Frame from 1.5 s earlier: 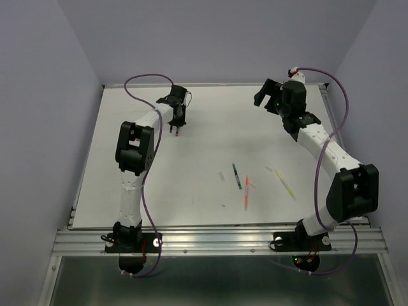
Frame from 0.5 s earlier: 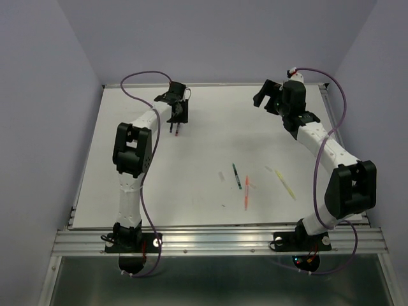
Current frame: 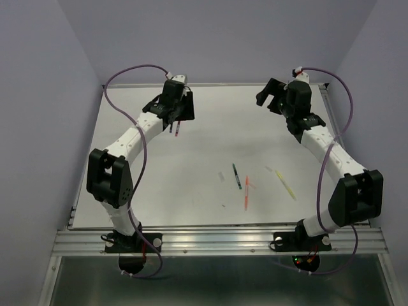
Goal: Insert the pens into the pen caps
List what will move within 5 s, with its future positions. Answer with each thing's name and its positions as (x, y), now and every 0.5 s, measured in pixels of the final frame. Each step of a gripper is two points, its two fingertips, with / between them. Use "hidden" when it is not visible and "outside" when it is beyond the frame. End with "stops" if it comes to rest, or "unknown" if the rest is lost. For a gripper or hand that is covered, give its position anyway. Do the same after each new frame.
green pen: (237, 176) (237, 176) (237, 176) (237, 176) (236, 176) (235, 174) (219, 170) (192, 165) (171, 161) stops
robot's left gripper: (181, 115)/(193, 115) (215, 147)/(230, 149) (230, 167)/(247, 170) (229, 174)/(243, 175) (233, 174)/(237, 175) (234, 174)/(236, 174) (235, 146)/(237, 147) (177, 156)/(179, 156) (167, 157)/(169, 156) stops
robot's right gripper: (258, 94)/(277, 101) (272, 101)/(291, 111) (280, 108)/(299, 119) (283, 109)/(302, 120) (284, 109)/(304, 121) (285, 109)/(305, 121) (280, 107)/(300, 116) (234, 147)/(254, 144) (218, 176)/(234, 168) (219, 177)/(228, 172) (221, 175)/(223, 174)

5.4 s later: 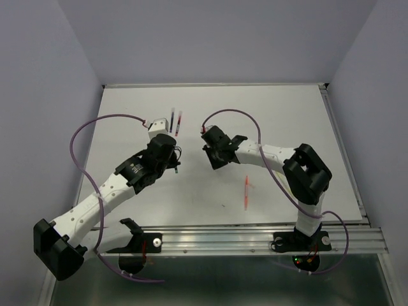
green pen: (175, 159) (197, 149) (216, 137) (216, 133) (214, 132) (214, 132) (214, 131) (214, 129) (214, 127) (214, 125) (213, 122)
robot's left gripper: (173, 155)/(175, 155) (198, 151)/(199, 151) (216, 136)/(218, 136) (215, 133)/(216, 133) (214, 130)/(216, 131) (214, 130)/(216, 131) (214, 130)/(216, 131) (213, 129)/(214, 129) (213, 126)/(214, 127) (213, 122)/(215, 122) (210, 119)/(212, 119)
robot's right gripper: (214, 164)/(216, 163) (215, 107)/(217, 107) (219, 103)/(221, 103) (216, 107)/(217, 107) (215, 107)/(217, 107) (215, 107)/(217, 107) (215, 108)/(216, 108) (215, 107)/(216, 107) (211, 107)/(213, 107) (212, 104)/(213, 103) (212, 102)/(214, 101)

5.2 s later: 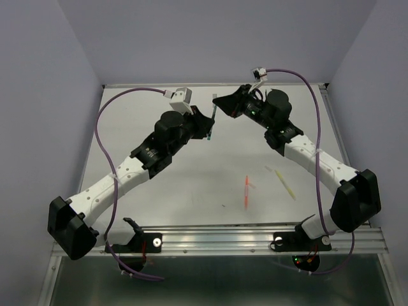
green pen: (212, 121) (214, 119) (218, 119) (212, 109) (212, 110) (215, 115) stops
clear pen cap: (215, 100) (218, 98) (219, 98) (209, 87) (212, 90) (217, 95) (220, 98) (220, 98) (220, 98) stops
robot's left gripper: (210, 118)/(212, 118) (212, 116)/(213, 116) (216, 116)/(217, 116) (209, 106)/(211, 105) (211, 107)/(212, 107) (214, 114)/(216, 114) stops
robot's right gripper: (213, 101)/(214, 101) (215, 99)/(217, 99) (216, 99)/(218, 99) (214, 107)/(217, 107) (214, 108)/(222, 106) (215, 91)/(226, 87) (212, 91)/(222, 89) (213, 90)/(220, 89) (215, 90)/(218, 89) (218, 87)/(221, 87) (218, 86)/(221, 86)

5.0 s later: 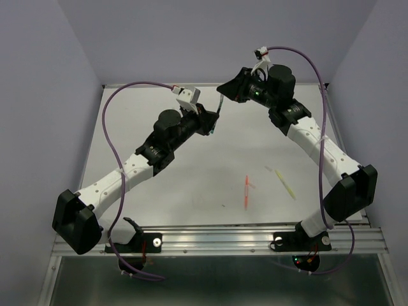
clear pen cap: (222, 95) (222, 95) (224, 94) (225, 94) (226, 94) (226, 94) (228, 88) (227, 88) (226, 89) (225, 89) (224, 92)
robot's right gripper: (218, 86)/(221, 86) (219, 87)/(221, 87) (221, 85)/(223, 85) (220, 86)/(222, 86) (222, 87)/(223, 87) (223, 86)/(224, 86) (224, 77)/(226, 77) (222, 82)/(224, 82) (222, 82)/(224, 82) (221, 79)/(223, 80) (220, 84)/(222, 84)

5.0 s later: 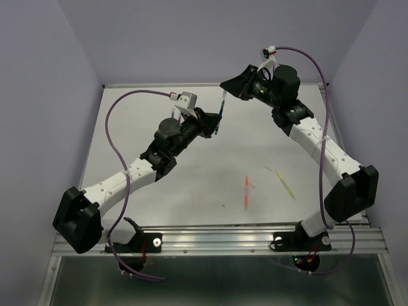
green pen: (220, 116) (220, 116) (221, 117) (222, 115) (222, 112) (220, 110) (220, 108) (219, 115) (208, 120) (194, 123) (182, 126)
robot's left gripper: (219, 114)/(220, 115) (218, 114)/(220, 115) (219, 114)/(220, 115) (220, 113)/(221, 113) (220, 107)/(222, 108) (219, 108)/(220, 108) (220, 106)/(222, 107) (218, 112)/(220, 113) (207, 121)/(209, 121) (187, 122)/(189, 122) (179, 126)/(181, 126)
robot's right gripper: (220, 84)/(222, 85) (219, 87)/(221, 87) (219, 92)/(221, 92) (221, 91)/(223, 92) (224, 88)/(226, 89) (222, 89)/(223, 90) (218, 91)/(221, 91) (210, 84)/(223, 85) (235, 73)/(253, 76) (252, 84)/(270, 89) (251, 87)/(269, 91)

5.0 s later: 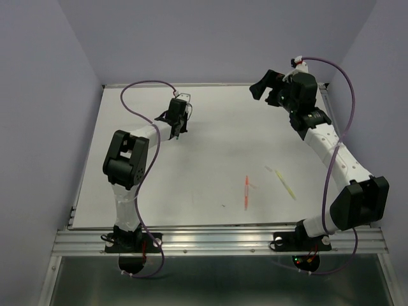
orange pen: (246, 193) (246, 193) (246, 193) (246, 193) (246, 193) (246, 193) (245, 192) (232, 186) (206, 174) (183, 163) (182, 160)
robot's left gripper: (179, 126)/(181, 127) (180, 124)/(182, 124) (179, 125)/(183, 126) (185, 110)/(197, 111) (222, 154)/(241, 161) (232, 190)/(251, 198) (239, 189)/(251, 193) (240, 191)/(240, 191) (196, 177)/(196, 177) (182, 162)/(182, 162) (181, 159)/(181, 159)
robot's right gripper: (251, 87)/(269, 91) (250, 88)/(268, 93) (251, 88)/(269, 93) (253, 87)/(271, 92) (272, 100)/(292, 109) (280, 121)/(299, 131) (279, 127)/(299, 137) (274, 132)/(294, 142) (254, 162)/(274, 165) (241, 183)/(260, 175) (243, 189)/(255, 182)

